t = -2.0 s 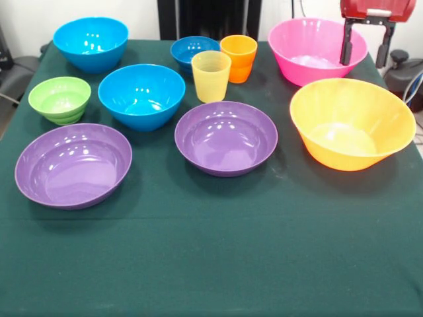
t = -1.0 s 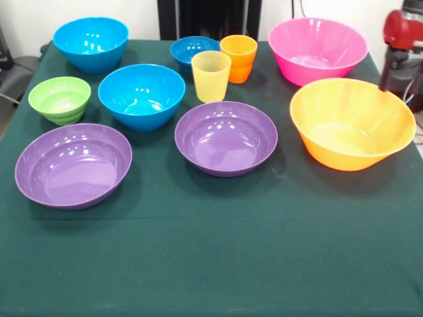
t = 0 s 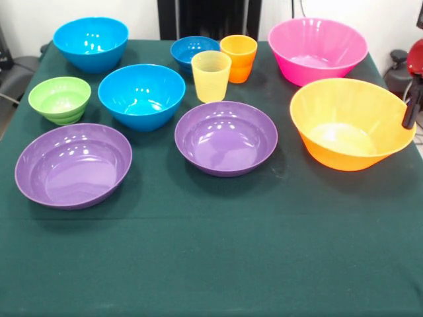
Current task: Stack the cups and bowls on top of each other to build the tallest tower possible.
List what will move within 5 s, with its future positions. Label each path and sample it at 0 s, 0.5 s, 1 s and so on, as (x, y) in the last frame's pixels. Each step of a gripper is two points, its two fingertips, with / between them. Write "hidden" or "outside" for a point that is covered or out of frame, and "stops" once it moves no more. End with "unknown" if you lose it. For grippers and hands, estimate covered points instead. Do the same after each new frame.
large yellow bowl: (353, 124) (353, 124) (353, 124) (353, 124) (350, 123) (344, 123) (341, 123) (341, 123) (339, 122) (333, 121) (333, 121)
red robot gripper: (407, 127)/(422, 133) (415, 128)/(422, 136) (417, 118)/(422, 127) (411, 109)/(422, 120) (398, 107)/(420, 119) (387, 107)/(411, 120) (384, 110)/(409, 122) (382, 116)/(409, 127) (369, 129)/(398, 142) (357, 125)/(385, 139) (364, 112)/(389, 126)

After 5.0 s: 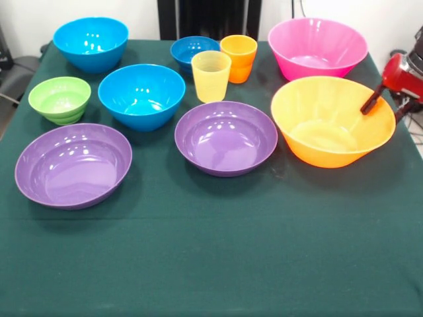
large yellow bowl: (333, 121) (338, 110) (356, 115) (367, 118) (367, 118) (369, 120) (371, 127) (390, 133) (412, 145) (421, 147) (422, 129)
red robot gripper: (364, 112)/(389, 126) (377, 121)/(405, 133) (397, 130)/(422, 141) (410, 129)/(422, 141) (412, 129)/(422, 139) (414, 130)/(422, 137) (420, 133)/(422, 140) outside outside outside outside

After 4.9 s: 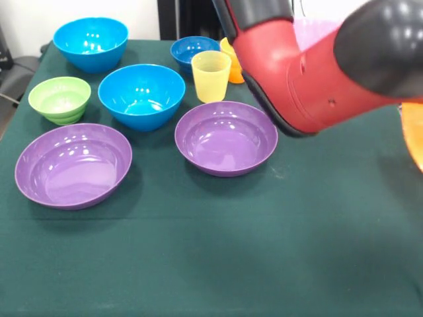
large yellow bowl: (422, 129) hidden (422, 96) (422, 93) (422, 95) (419, 100) (410, 110) (398, 116) (404, 123) (411, 132) (411, 141)
red robot gripper: outside outside outside outside outside outside (422, 89)/(422, 96) (422, 95)/(420, 102) (422, 104)/(422, 112) outside outside

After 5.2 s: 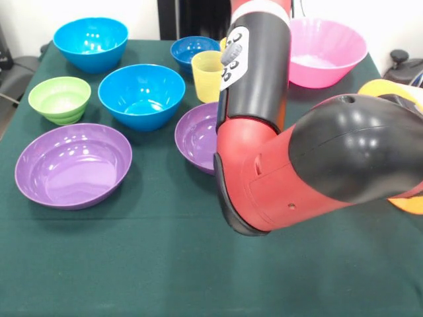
large yellow bowl: (410, 145) (403, 150) (375, 131) (369, 116) (370, 116) (371, 116) (369, 119) (364, 125) (358, 132) (361, 149) (360, 177)
red robot gripper: outside outside (422, 108)/(422, 116) (409, 96)/(403, 104) (409, 98)/(403, 106) (406, 99)/(399, 111) (405, 99)/(395, 119) (407, 103)/(395, 127) (403, 122)/(390, 143) (410, 164)/(392, 180) (408, 211)/(383, 228)

